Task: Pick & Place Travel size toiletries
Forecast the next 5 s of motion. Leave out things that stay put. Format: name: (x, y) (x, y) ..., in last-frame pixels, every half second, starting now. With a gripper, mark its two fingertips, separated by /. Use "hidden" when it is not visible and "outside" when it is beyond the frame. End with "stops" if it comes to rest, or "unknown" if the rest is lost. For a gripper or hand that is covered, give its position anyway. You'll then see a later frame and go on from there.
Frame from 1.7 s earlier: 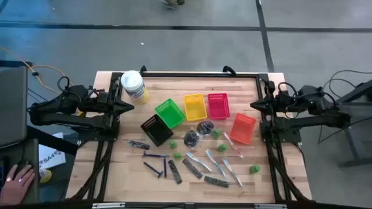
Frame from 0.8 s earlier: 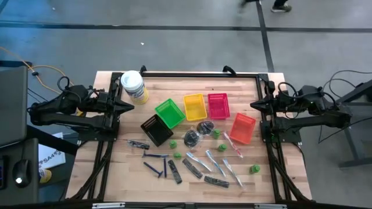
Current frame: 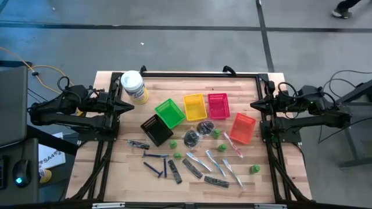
robot's left gripper: (137, 107)/(137, 107) (147, 102)/(147, 102) (164, 107)/(164, 107) (167, 104)/(168, 107) (167, 102)/(168, 105) (167, 102)/(168, 105) (168, 104)/(169, 108) stops
robot's right gripper: (248, 105)/(248, 105) (248, 105)/(248, 105) (248, 105)/(248, 105) (252, 99)/(251, 99) (229, 102)/(229, 102) (223, 119)/(223, 119) (228, 144)/(228, 144) (248, 168)/(248, 168) (259, 169)/(259, 169) (260, 171)/(260, 171) (256, 168)/(265, 168)

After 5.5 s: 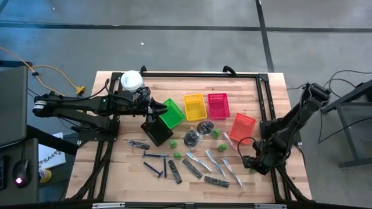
robot's right gripper: (253, 170)/(262, 170) (253, 170)/(260, 170) (253, 171)/(258, 171) (252, 171)/(256, 171) (252, 145)/(256, 145) (246, 124)/(249, 123) (244, 119)/(245, 116) (242, 118)/(243, 115) stops

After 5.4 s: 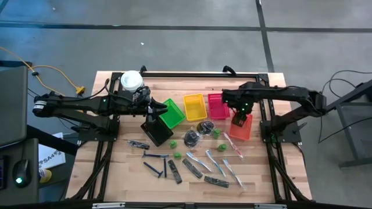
robot's right gripper: (243, 118)/(245, 113) (239, 128)/(242, 123) (229, 145)/(229, 140) (226, 153)/(227, 144) (221, 151)/(223, 142) (220, 152)/(222, 143) (221, 152)/(222, 144) (222, 151)/(222, 146) (225, 151)/(226, 147) (241, 138)/(243, 135) (249, 129)/(252, 127)

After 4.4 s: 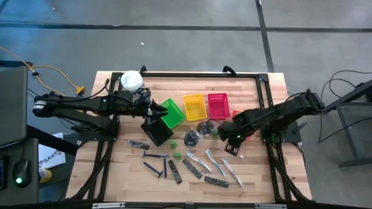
robot's right gripper: (234, 143)/(235, 140) (248, 131)/(251, 128) (246, 121)/(249, 119) (244, 117)/(248, 116) (242, 118)/(246, 117) (241, 117)/(245, 116) (240, 117)/(246, 116) (241, 117)/(246, 116) (228, 119)/(232, 118) (220, 132)/(222, 130) (215, 135)/(221, 132)

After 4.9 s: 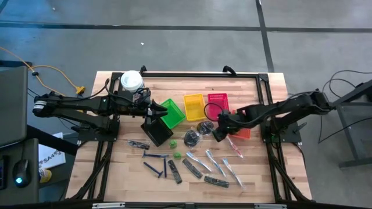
robot's right gripper: (216, 135)/(222, 132) (214, 134)/(219, 131) (219, 131)/(225, 127) (217, 132)/(223, 128) (214, 131)/(223, 126) (213, 133)/(222, 129) (214, 135)/(222, 131) (218, 135)/(221, 133) (237, 127)/(240, 125) (249, 127)/(252, 126) (247, 127)/(251, 126)

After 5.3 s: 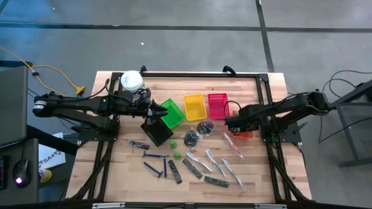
robot's left gripper: (169, 110)/(169, 113) (169, 110)/(169, 113) (169, 110)/(169, 113) (165, 112)/(166, 115) (167, 121)/(167, 124) (164, 138)/(162, 147) (169, 139)/(168, 148) (173, 138)/(172, 147) (176, 139)/(175, 148) stops
robot's right gripper: (247, 128)/(251, 127) (243, 130)/(251, 129) (245, 129)/(253, 128) (242, 124)/(250, 124) (241, 120)/(247, 119) (240, 120)/(247, 119) stops

